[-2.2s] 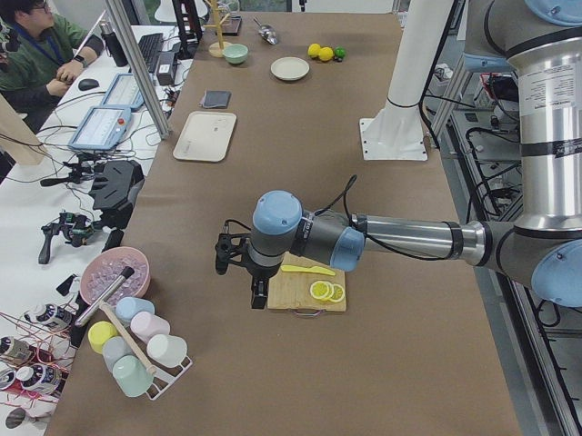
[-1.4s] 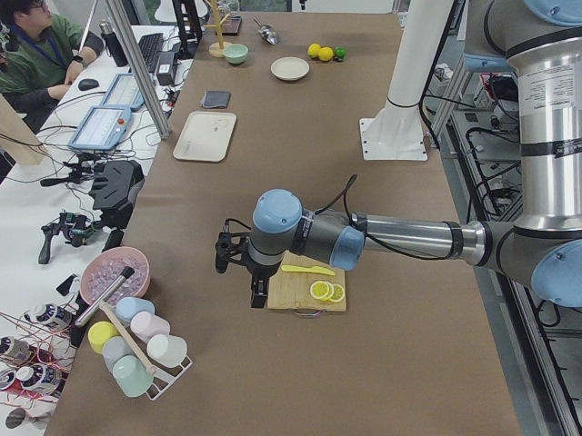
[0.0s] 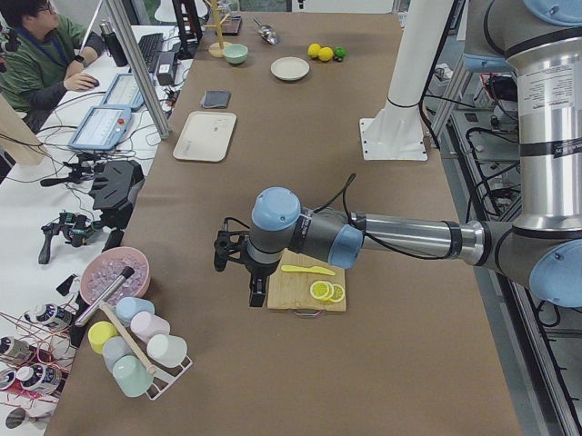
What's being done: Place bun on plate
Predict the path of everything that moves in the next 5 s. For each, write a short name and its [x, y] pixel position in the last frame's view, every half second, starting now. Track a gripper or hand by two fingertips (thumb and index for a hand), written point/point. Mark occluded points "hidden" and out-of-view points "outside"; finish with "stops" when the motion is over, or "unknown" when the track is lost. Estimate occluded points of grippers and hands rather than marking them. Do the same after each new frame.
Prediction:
robot's right gripper: [304, 10]/[306, 3] [304, 11]/[306, 3] [303, 10]/[305, 2] [302, 10]/[304, 2] [300, 8]/[301, 1] [290, 11]/[290, 5] [283, 32]/[280, 26] [284, 52]/[282, 47] [286, 59]/[284, 54] [289, 62]/[286, 57] [289, 63]/[288, 61]

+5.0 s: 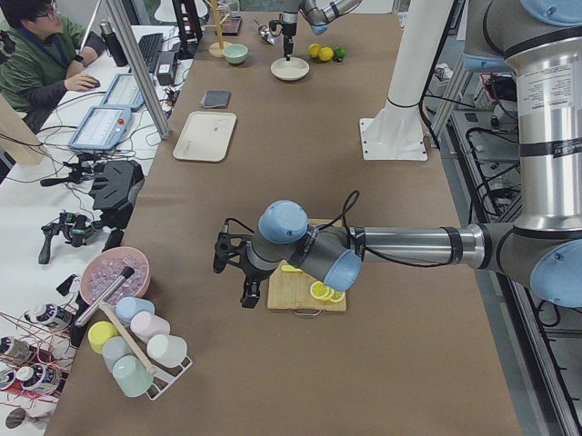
round cream plate: [290, 69] [290, 69] [289, 68] [285, 86] [282, 105] [281, 119] [285, 126] [290, 134] stops
robot's left gripper: [244, 301]/[248, 268] [244, 300]/[248, 268] [244, 300]/[248, 268] [245, 302]/[248, 269] [245, 304]/[249, 272] [246, 306]/[249, 273] [246, 306]/[249, 273] [245, 303]/[248, 270] [247, 274]/[247, 245] [265, 238]/[266, 213] [280, 230]/[284, 209]
robot's right gripper: [289, 63]/[288, 61] [288, 62]/[288, 62] [285, 57]/[285, 57] [275, 70]/[275, 70] [277, 100]/[277, 100] [286, 117]/[286, 117] [290, 122]/[290, 122] [291, 123]/[290, 119] [282, 105]/[283, 98] [275, 80]/[276, 73] [271, 69]/[273, 62]

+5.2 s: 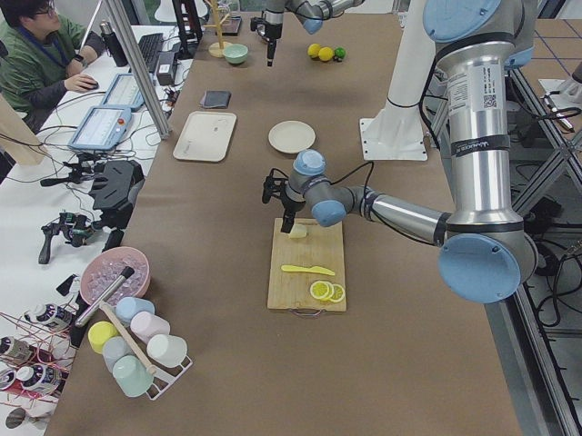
small pale bun: [297, 231] [297, 231] [297, 231] [297, 230] [296, 229] [287, 198] [278, 166] [281, 145] [290, 131] stops
hand on the left: [88, 76]/[97, 84] [88, 76]/[97, 84] [86, 77]/[94, 84] [76, 79]/[83, 84] [67, 82]/[72, 84] outside outside outside [65, 84]/[69, 87] stops
robot's left gripper: [283, 232]/[287, 210] [287, 236]/[291, 216] [290, 241]/[294, 220] [293, 237]/[295, 226] [293, 230]/[294, 228] [284, 212]/[284, 210] [269, 170]/[269, 167] [285, 138]/[285, 135] [289, 132]/[289, 130] [290, 137]/[290, 133] [291, 140]/[291, 131]

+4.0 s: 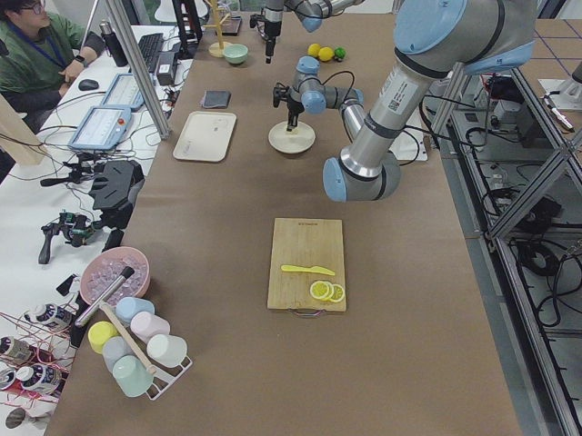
robot's left gripper: [289, 133]/[289, 130] [290, 137]/[290, 133] [291, 140]/[291, 130] [287, 139]/[287, 123] [264, 147]/[266, 131] [245, 172]/[246, 155] [228, 210]/[232, 189] [233, 275]/[237, 248] [246, 302]/[247, 271] stops
robot's right gripper: [270, 66]/[272, 58] [269, 65]/[272, 58] [269, 64]/[271, 57] [268, 62]/[270, 55] [267, 56]/[269, 49] [269, 37]/[268, 29] [276, 20]/[274, 12] [282, 13]/[281, 5] stops

